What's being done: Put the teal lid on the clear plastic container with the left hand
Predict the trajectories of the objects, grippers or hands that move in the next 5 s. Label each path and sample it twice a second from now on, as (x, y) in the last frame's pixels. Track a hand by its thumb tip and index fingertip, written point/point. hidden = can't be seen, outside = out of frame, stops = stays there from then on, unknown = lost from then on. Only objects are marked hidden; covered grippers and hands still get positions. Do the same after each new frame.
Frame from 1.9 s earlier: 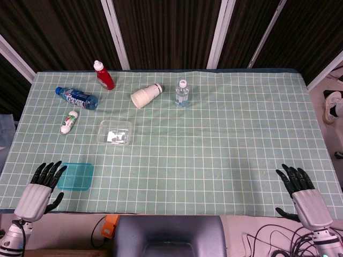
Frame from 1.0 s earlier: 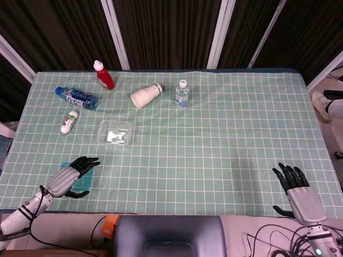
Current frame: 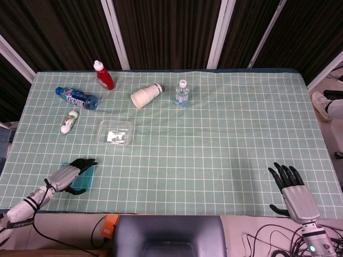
teal lid: (76, 176) (75, 176) (75, 175) (74, 174) (73, 174) (72, 167) (89, 146) (107, 131) (112, 129) (113, 131) (112, 132)
left robot hand: (86, 190)/(98, 163) (84, 190)/(95, 163) (84, 189)/(93, 162) (84, 188)/(92, 160) (82, 187)/(90, 158) (82, 182)/(90, 151) (98, 162)/(108, 131) (115, 146)/(126, 117) (121, 142)/(131, 114) (122, 144)/(131, 117) (122, 145)/(130, 118)
right robot hand: (270, 205)/(269, 168) (270, 205)/(269, 168) (270, 205)/(268, 168) (270, 206)/(268, 169) (269, 206)/(268, 169) (269, 206)/(267, 169) (271, 203)/(269, 166) (273, 199)/(273, 162) stops

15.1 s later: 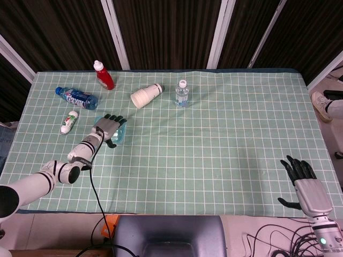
left robot hand: (116, 146)/(126, 120) (117, 145)/(128, 118) (111, 142)/(123, 118) (108, 147)/(119, 124) (109, 148)/(120, 125) (109, 148)/(120, 126) (108, 149)/(119, 127) (107, 149)/(117, 127) (107, 146)/(118, 123) (103, 143)/(112, 120) (98, 144)/(107, 121)

